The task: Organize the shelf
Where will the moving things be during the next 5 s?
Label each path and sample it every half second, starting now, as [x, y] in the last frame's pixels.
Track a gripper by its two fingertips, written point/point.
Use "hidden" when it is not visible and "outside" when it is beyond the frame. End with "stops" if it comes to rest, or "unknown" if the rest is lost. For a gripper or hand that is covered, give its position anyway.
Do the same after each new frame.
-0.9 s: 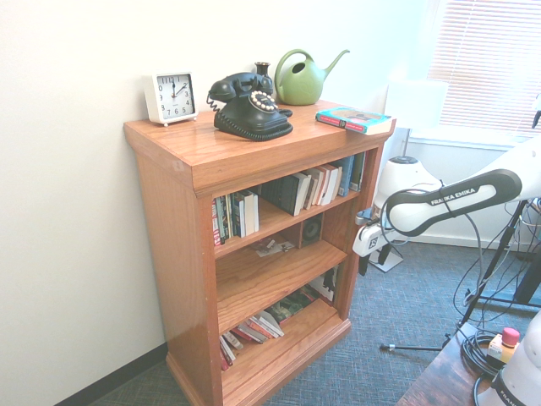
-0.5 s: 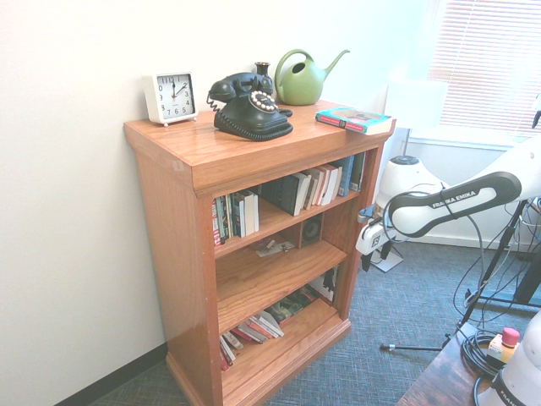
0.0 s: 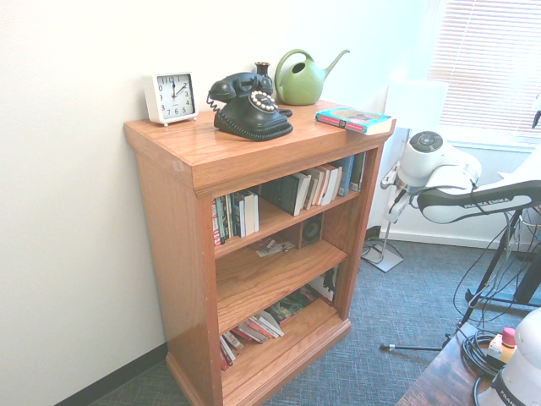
turquoise and red book: [354, 121] [354, 121] [354, 121] [354, 121] [354, 121] [354, 121] [354, 121] [356, 119] [366, 111] [380, 107] [411, 119]
robot gripper: [393, 214]/[407, 187] [404, 157]/[415, 126] [391, 152]/[400, 118] [378, 145]/[385, 112] [369, 142]/[376, 108] [363, 140]/[370, 107] [361, 136]/[366, 112] [363, 129]/[365, 117] [371, 120]/[375, 108] [384, 115]/[388, 104] [414, 126]/[420, 116]

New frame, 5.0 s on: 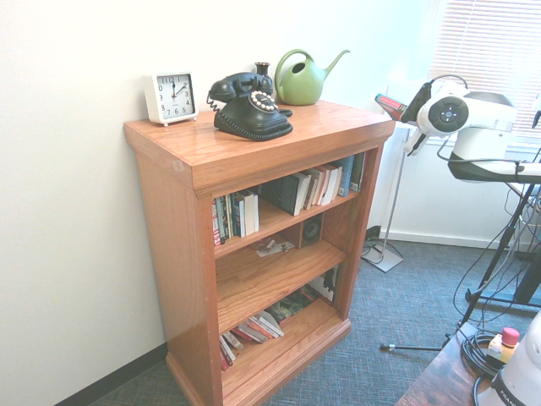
turquoise and red book: [411, 119] [403, 145] [395, 170] [360, 194] [327, 215] [308, 211] [290, 211] [278, 205] [268, 204] [262, 202] [260, 202]
robot gripper: [414, 126]/[420, 116] [405, 151]/[412, 142] [396, 177]/[403, 168] [363, 199]/[370, 191] [331, 220]/[338, 212] [312, 217]/[319, 210] [293, 217]/[300, 209] [281, 211]/[288, 204] [269, 209]/[276, 202] [263, 207]/[270, 200] [256, 211]/[272, 195]

